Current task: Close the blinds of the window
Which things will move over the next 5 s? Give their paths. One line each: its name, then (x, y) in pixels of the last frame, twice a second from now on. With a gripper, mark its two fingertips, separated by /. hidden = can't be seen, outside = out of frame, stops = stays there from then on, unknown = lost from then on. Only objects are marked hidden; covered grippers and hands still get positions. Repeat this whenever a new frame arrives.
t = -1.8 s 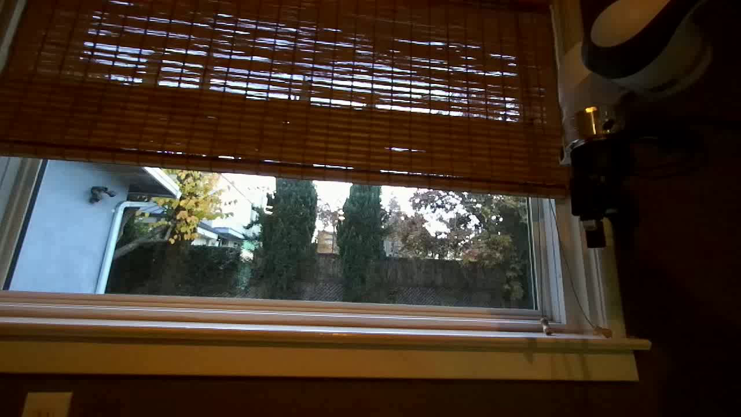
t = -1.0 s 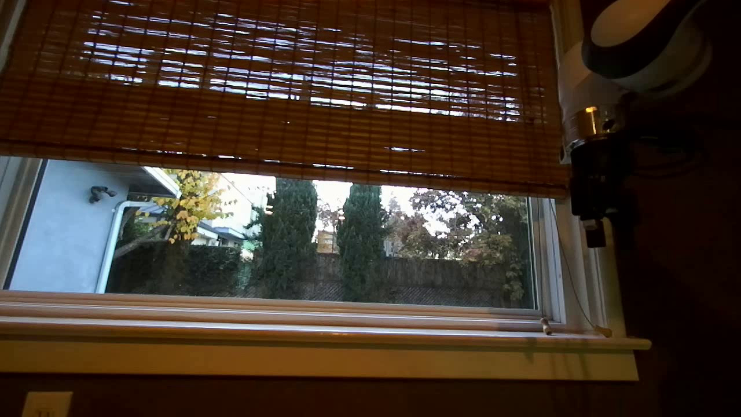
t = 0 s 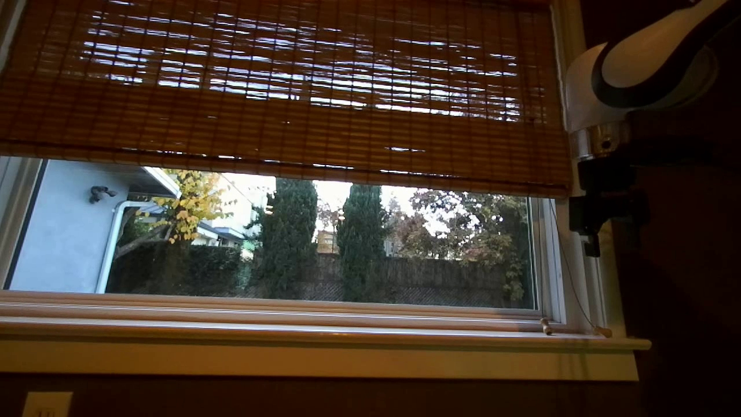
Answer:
pull cord with wooden tassels: (560, 264) (560, 264) (560, 264) (560, 264) (560, 264) (555, 266) (544, 267) (503, 260) (461, 253) (428, 241) (413, 224)
black robot gripper: (591, 256)/(601, 250) (577, 260)/(616, 257) (565, 261)/(605, 257) (553, 261)/(591, 257) (541, 261)/(578, 257) (540, 261)/(560, 260) (534, 260)/(540, 262) (496, 251)/(501, 252) (457, 241)/(461, 243) (425, 226)/(429, 229) (409, 205)/(413, 209)

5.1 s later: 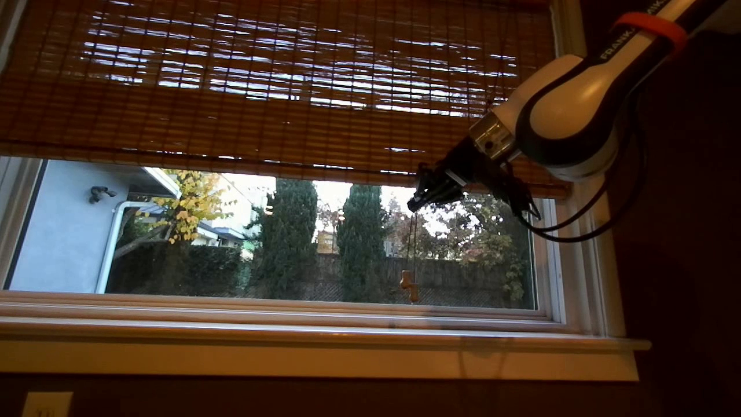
bamboo window blind: (287, 89) (287, 89) (287, 89) (287, 89) (287, 94) (287, 101) (287, 114) (287, 132) (287, 150) (287, 163) (287, 167)
pull cord with wooden tassels: (413, 225) (376, 200) (359, 187) (373, 192) (374, 199) (378, 198) (389, 180) (404, 137) (418, 102) (440, 83) (470, 89)
black robot gripper: (410, 206)/(413, 210) (379, 177)/(382, 181) (366, 159)/(368, 164) (378, 157)/(379, 164) (377, 169)/(379, 175) (380, 172)/(382, 177) (389, 155)/(391, 159) (400, 114)/(403, 118) (415, 79)/(417, 83) (438, 59)/(440, 63) (449, 68)/(457, 76)

